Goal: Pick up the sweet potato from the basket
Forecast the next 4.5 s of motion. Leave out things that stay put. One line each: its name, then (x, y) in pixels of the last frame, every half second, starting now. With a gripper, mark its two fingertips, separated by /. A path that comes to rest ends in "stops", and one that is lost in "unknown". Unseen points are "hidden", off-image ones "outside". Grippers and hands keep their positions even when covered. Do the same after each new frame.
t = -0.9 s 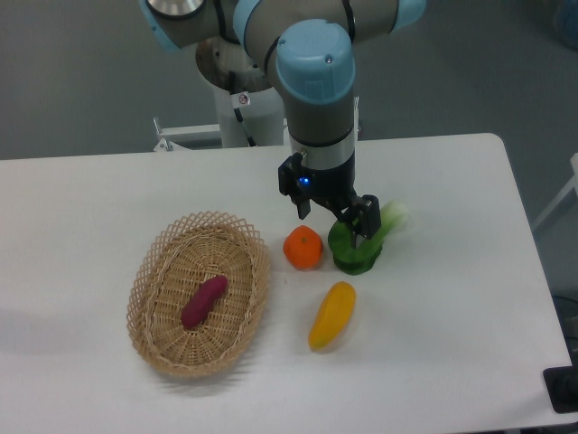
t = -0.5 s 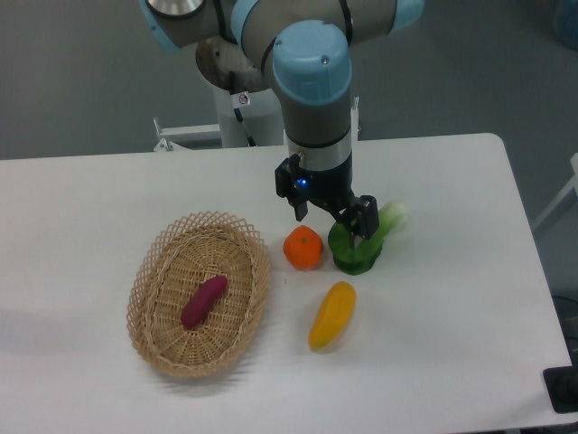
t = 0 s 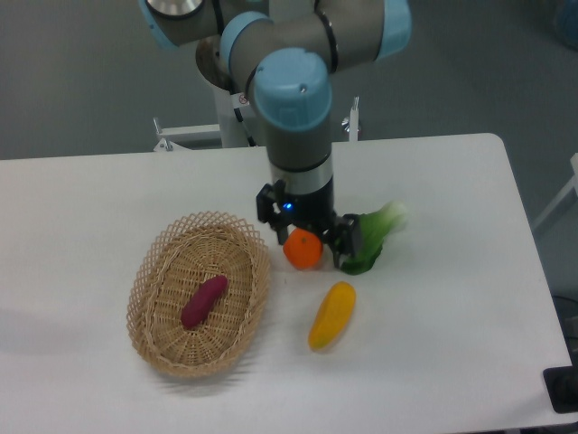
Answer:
purple sweet potato: (204, 301) (204, 301) (204, 301) (204, 301) (204, 301) (204, 301) (204, 302) (208, 300) (302, 281) (398, 250)
gripper: (339, 263)/(287, 243) (272, 289)/(223, 273) (229, 303)/(186, 286) (221, 307)/(179, 288) (219, 308)/(177, 289) (219, 310)/(189, 296) (213, 308)/(196, 300) (212, 307)/(197, 299) (293, 294)/(276, 285) (410, 256)/(391, 247)

